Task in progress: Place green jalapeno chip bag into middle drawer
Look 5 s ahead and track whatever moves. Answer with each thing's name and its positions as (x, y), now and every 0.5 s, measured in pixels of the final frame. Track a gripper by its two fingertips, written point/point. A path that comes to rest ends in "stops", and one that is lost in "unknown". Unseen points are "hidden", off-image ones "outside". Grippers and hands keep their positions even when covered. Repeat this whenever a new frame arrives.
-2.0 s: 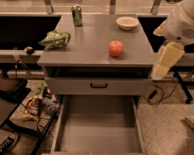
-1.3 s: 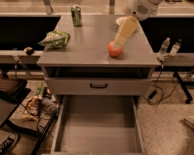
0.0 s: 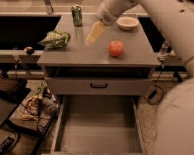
green jalapeno chip bag: (56, 39) (56, 39) (56, 39) (55, 39) (54, 39) (54, 38) (58, 37) (65, 35) (77, 30) (74, 26) (57, 27)
robot gripper: (88, 44)/(88, 40) (76, 45)/(76, 39) (64, 45)/(65, 39) (54, 46)/(56, 39) (54, 44)/(55, 38) (55, 40)/(55, 38) (59, 38)/(58, 36) (65, 34)/(65, 32) (76, 28)/(75, 25) (74, 23)/(74, 19) (59, 23)/(58, 18)

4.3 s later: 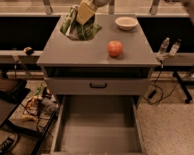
green jalapeno chip bag: (80, 25) (63, 26) (59, 35) (63, 47) (66, 59) (80, 91) (90, 120) (90, 128) (90, 124) (92, 122) (95, 123)
robot gripper: (80, 23)/(79, 20) (64, 23)/(63, 19) (61, 31)/(60, 26) (64, 43)/(64, 38) (66, 54)/(67, 50) (81, 89)/(81, 86) (90, 119)/(90, 116) (89, 126)/(89, 123) (90, 122)/(90, 119) (92, 119)/(92, 116) (95, 121)/(95, 119)

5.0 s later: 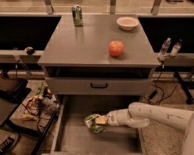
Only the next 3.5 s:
green jalapeno chip bag: (95, 123) (94, 124) (93, 125) (92, 128) (88, 138) stops
robot gripper: (95, 121)/(95, 119) (94, 123)/(94, 121) (94, 124)/(94, 121) (90, 125)/(91, 121) (88, 125)/(89, 122) (87, 129)/(88, 125) (88, 133)/(88, 129) (95, 113)/(95, 110)

